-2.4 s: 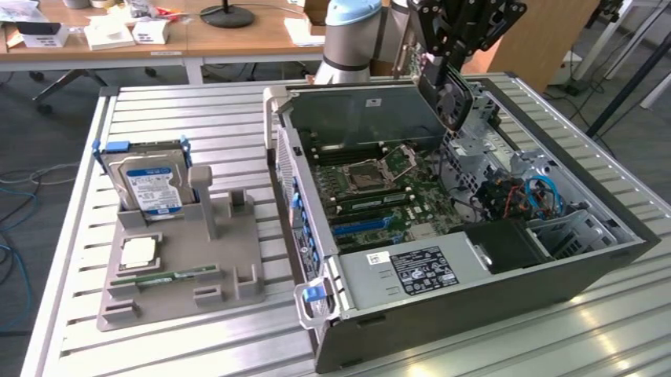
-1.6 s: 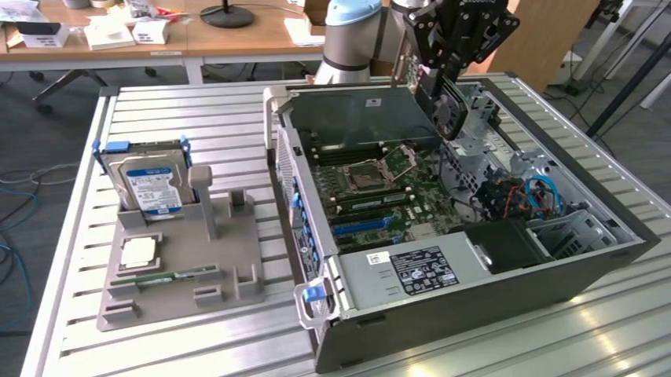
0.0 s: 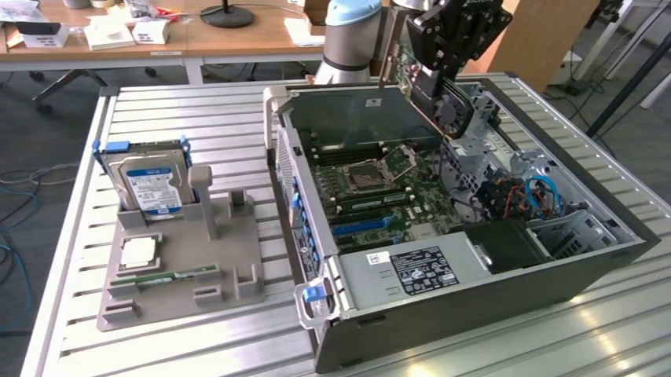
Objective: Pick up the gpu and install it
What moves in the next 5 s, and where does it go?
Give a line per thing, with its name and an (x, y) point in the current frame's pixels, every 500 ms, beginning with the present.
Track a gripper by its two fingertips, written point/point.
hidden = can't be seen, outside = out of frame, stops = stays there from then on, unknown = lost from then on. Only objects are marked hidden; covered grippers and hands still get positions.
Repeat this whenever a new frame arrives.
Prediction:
green graphics card with black fan: (429, 91) (428, 90) (427, 90) (425, 89) (424, 89) (423, 88) (421, 88) (420, 88) stops

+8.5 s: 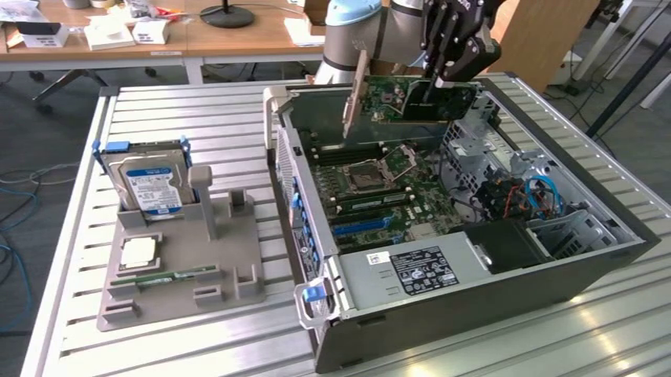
green graphics card with black fan: (409, 98) (409, 99) (409, 100) (410, 101) (410, 102) (410, 103) (408, 109) (406, 114) (404, 119) stops
gripper: (423, 93)/(428, 101) (424, 93)/(429, 101) (424, 94)/(430, 101) (424, 94)/(430, 102) (424, 96)/(430, 103) (423, 97)/(429, 104) (422, 102)/(427, 110) (420, 108)/(425, 116) (418, 113)/(423, 121) stops

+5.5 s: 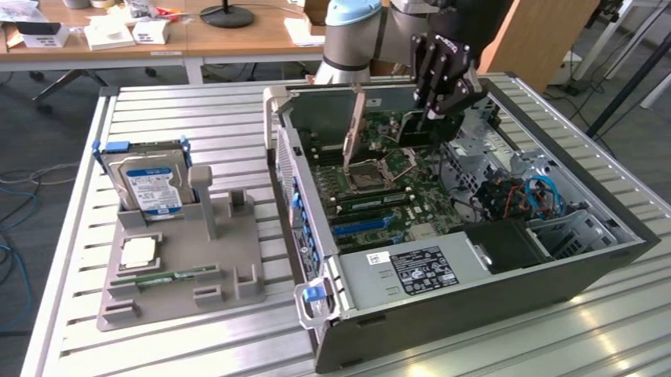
green graphics card with black fan: (401, 129) (399, 134) (398, 137) (397, 138) (397, 140) (396, 145) (394, 149) (392, 154) (390, 158) (389, 163) (388, 165)
gripper: (415, 122)/(421, 130) (413, 126)/(419, 134) (412, 130)/(418, 138) (412, 130)/(418, 138) (411, 132)/(417, 140) (410, 137)/(415, 145) (408, 141)/(413, 149) (407, 145)/(412, 153) (406, 150)/(410, 158) (404, 154)/(409, 162) (403, 157)/(408, 165)

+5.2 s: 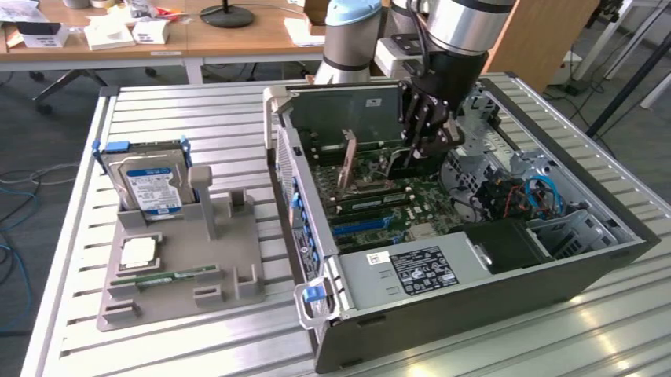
green graphics card with black fan: (388, 167) (387, 168) (386, 169) (386, 171) (385, 172) (383, 175) (383, 177) (382, 178) stops
gripper: (403, 157)/(408, 165) (401, 157)/(406, 165) (401, 158)/(405, 166) (400, 160)/(405, 168) (399, 164)/(403, 172) (398, 167)/(402, 175) (397, 170)/(401, 178) (396, 170)/(401, 178) (393, 171)/(398, 179) stops

